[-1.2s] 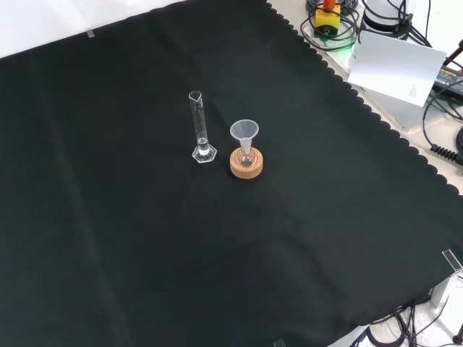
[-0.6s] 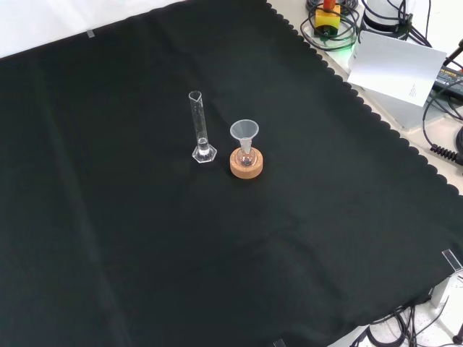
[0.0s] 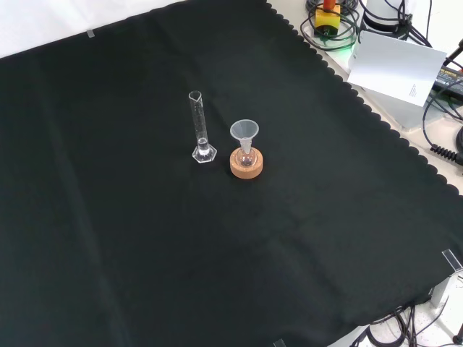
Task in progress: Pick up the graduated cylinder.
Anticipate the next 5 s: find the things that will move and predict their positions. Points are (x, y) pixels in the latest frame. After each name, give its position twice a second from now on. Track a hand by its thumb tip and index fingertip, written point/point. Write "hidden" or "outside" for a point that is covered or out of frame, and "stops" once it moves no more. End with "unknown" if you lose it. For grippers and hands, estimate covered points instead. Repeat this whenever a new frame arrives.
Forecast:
five-fingered robot hand: outside outside (221, 30)/(170, 17) (224, 68)/(174, 62) (215, 51)/(163, 42) (208, 48)/(157, 39) (213, 79)/(167, 76) (219, 97)/(174, 96) (223, 111)/(181, 114) (220, 116)/(180, 120) (218, 119)/(181, 125)

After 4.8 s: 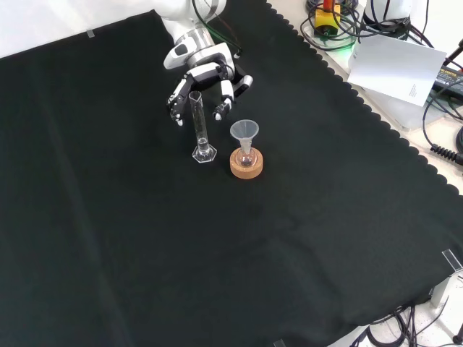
clear glass graduated cylinder: (200, 129) (200, 129) (200, 129) (200, 129) (200, 129) (200, 129) (201, 130) (202, 130) (199, 123) (197, 108) (200, 98)
five-fingered robot hand: (218, 118)/(180, 124) (218, 121)/(182, 128) (214, 122)/(184, 130) (214, 126)/(186, 133) (214, 128)/(188, 136) (211, 129)/(190, 137) (210, 130)/(191, 138) (212, 131)/(193, 137) (210, 124)/(190, 130) (209, 110)/(188, 115) (211, 99)/(190, 104)

